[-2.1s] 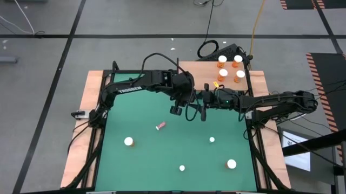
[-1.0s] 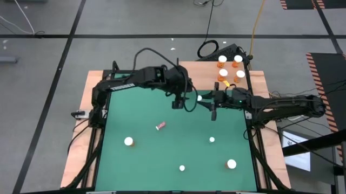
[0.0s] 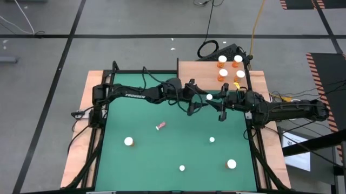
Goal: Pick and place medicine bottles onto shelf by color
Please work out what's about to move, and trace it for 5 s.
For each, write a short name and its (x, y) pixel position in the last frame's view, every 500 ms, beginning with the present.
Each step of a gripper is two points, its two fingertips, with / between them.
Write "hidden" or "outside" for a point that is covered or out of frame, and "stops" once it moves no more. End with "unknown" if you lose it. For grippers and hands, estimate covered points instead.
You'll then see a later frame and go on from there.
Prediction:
robot's left gripper: (208, 95)/(208, 105) (208, 96)/(208, 106) (208, 99)/(208, 104) (208, 100)/(208, 104) (207, 99)/(207, 104) (206, 100)/(206, 104) (206, 100)/(206, 105) (206, 101)/(206, 105) (206, 101)/(206, 106) (206, 102)/(206, 107) (188, 91)/(187, 105)
robot's right gripper: (206, 100)/(206, 96) (205, 100)/(205, 96) (204, 100)/(205, 96) (204, 101)/(204, 96) (208, 101)/(211, 92) (210, 100)/(212, 89) (206, 103)/(207, 92) (205, 102)/(205, 94) (204, 101)/(205, 97) (205, 101)/(205, 97) (206, 95)/(206, 91)

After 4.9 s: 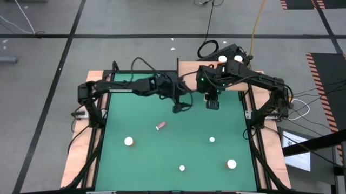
small yellow bottle with white cap: (206, 98) hidden hidden hidden hidden hidden hidden hidden (211, 64) stops
robot's left gripper: (193, 93)/(192, 106) (172, 79)/(174, 90) (170, 76)/(172, 85) (172, 76)/(174, 86) (172, 76)/(174, 86) (172, 76)/(174, 86) (172, 76)/(174, 85) (174, 82)/(176, 92) (177, 94)/(177, 104) (173, 105)/(172, 116) (171, 120)/(169, 131)
robot's right gripper: (206, 98)/(206, 94) (208, 78)/(208, 75) (207, 69)/(208, 66) (208, 62)/(209, 59) (209, 62)/(210, 59) (209, 65)/(211, 61) (208, 64)/(212, 57) (208, 63)/(212, 54) (207, 81)/(211, 71) (200, 114)/(201, 104) (203, 132)/(205, 123)

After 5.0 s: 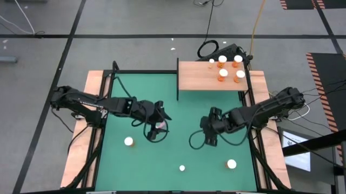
robot's left gripper: (171, 120)/(169, 131) (173, 128)/(170, 140) (177, 139)/(175, 150) (180, 136)/(177, 148) (179, 133)/(177, 144) stops
robot's right gripper: (203, 132)/(205, 123) (209, 145)/(210, 136) (212, 148)/(212, 138) (211, 147)/(212, 138) (210, 144)/(211, 135) stops

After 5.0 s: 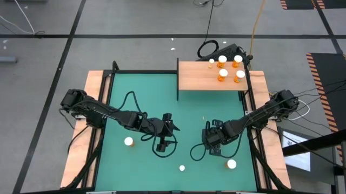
robot's left gripper: (180, 131)/(178, 142) (180, 131)/(178, 142) (180, 131)/(178, 142) (180, 131)/(178, 142) (181, 130)/(179, 142) (180, 130)/(178, 142) (181, 126)/(179, 137) (182, 116)/(181, 127) (183, 104)/(183, 114) (185, 87)/(185, 98) (182, 80)/(183, 91)
robot's right gripper: (210, 143)/(211, 137) (211, 143)/(211, 136) (212, 143)/(213, 137) (211, 144)/(212, 137) (212, 143)/(212, 139) (212, 144)/(212, 139) (209, 132)/(209, 128) (208, 104)/(208, 100) (212, 86)/(212, 82) (211, 75)/(211, 72) (214, 73)/(215, 70)

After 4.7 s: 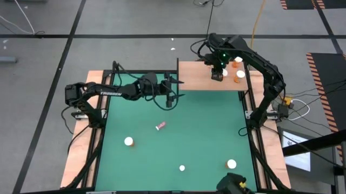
robot's left gripper: (184, 83)/(184, 94) (182, 80)/(183, 91) (182, 80)/(183, 91) (182, 80)/(183, 91) (182, 80)/(183, 91) (177, 81)/(178, 92) (172, 89)/(173, 100) (169, 99)/(170, 110) (154, 118)/(158, 128) (133, 135)/(137, 144) (123, 137)/(130, 148)
robot's right gripper: (213, 75)/(213, 71) (213, 74)/(214, 71) (213, 75)/(213, 72) (212, 75)/(213, 71) (211, 74)/(213, 69) (203, 72)/(205, 65) (199, 94)/(200, 86) (192, 109)/(192, 101) (190, 105)/(191, 97) stops

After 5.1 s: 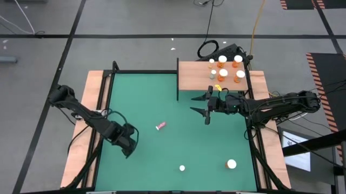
large orange bottle with white cap: hidden hidden hidden hidden (146, 135) (156, 125) (163, 122) (168, 124) (170, 124) (172, 123) (179, 119)
robot's left gripper: (120, 136)/(128, 147) (127, 138)/(134, 149) (127, 137)/(133, 146) (130, 139)/(133, 145) (145, 132)/(147, 139) (158, 118)/(159, 126) (165, 119)/(165, 126) (168, 120)/(169, 128) (170, 120)/(170, 128) (172, 118)/(172, 127) (167, 102)/(170, 119)
robot's right gripper: (190, 107)/(191, 99) (190, 107)/(191, 100) (190, 108)/(191, 100) (190, 108)/(191, 100) (190, 108)/(191, 100) (187, 116)/(187, 109) (173, 127)/(173, 116) (169, 130)/(169, 119) (170, 129)/(170, 121) (171, 128)/(171, 121) (179, 124)/(178, 117)

